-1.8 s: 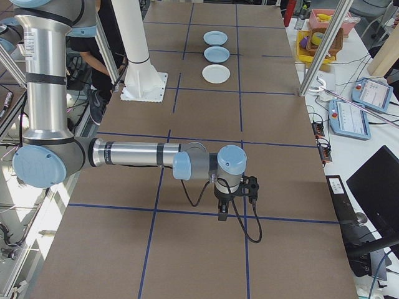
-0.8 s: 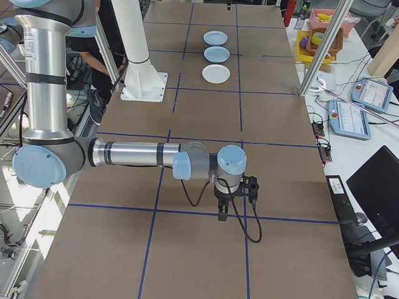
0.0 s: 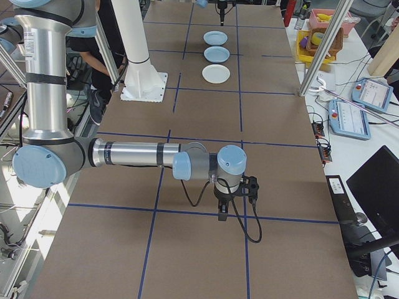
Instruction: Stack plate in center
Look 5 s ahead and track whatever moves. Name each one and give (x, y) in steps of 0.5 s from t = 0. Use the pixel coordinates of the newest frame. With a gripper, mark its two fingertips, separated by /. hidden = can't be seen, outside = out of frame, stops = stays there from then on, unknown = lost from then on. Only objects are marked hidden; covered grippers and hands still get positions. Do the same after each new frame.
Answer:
light blue plate: (215, 38) (215, 38) (215, 38) (215, 38) (216, 38) (217, 38) (219, 36) (222, 32) (226, 28) (225, 34) (222, 44)
left gripper: (222, 26)/(222, 24) (220, 29)/(220, 27) (219, 32)/(219, 30) (218, 34)/(218, 32) (218, 33)/(218, 32) (218, 33)/(218, 32) (219, 30)/(219, 29) (222, 26)/(222, 24) (225, 21)/(225, 20) (224, 27)/(224, 26) (220, 37)/(220, 35)

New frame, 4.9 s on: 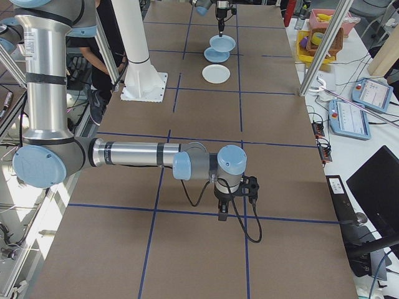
light blue plate: (223, 43) (220, 47) (218, 51) stops
white plate: (216, 74) (216, 74) (216, 74) (216, 74) (216, 74) (216, 74) (216, 74) (216, 74) (217, 68) (218, 60) (219, 52)
left gripper: (221, 36)/(221, 35) (218, 38)/(218, 36) (215, 39)/(215, 37) (213, 43)/(213, 41) (213, 55)/(213, 53) (214, 63)/(214, 61) (213, 66)/(213, 63) (212, 68)/(212, 66) (214, 62)/(214, 60) (216, 53)/(216, 52) (218, 45)/(218, 44)

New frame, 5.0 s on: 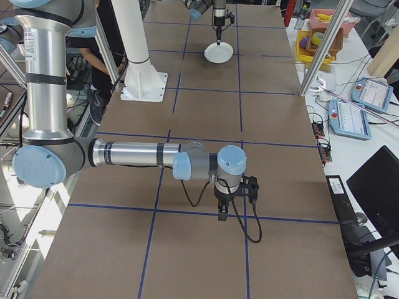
left gripper: (218, 45)/(218, 44) (218, 42)/(218, 40) (218, 39)/(218, 37) (222, 32)/(222, 30) (226, 26)/(226, 24) outside outside outside outside outside outside

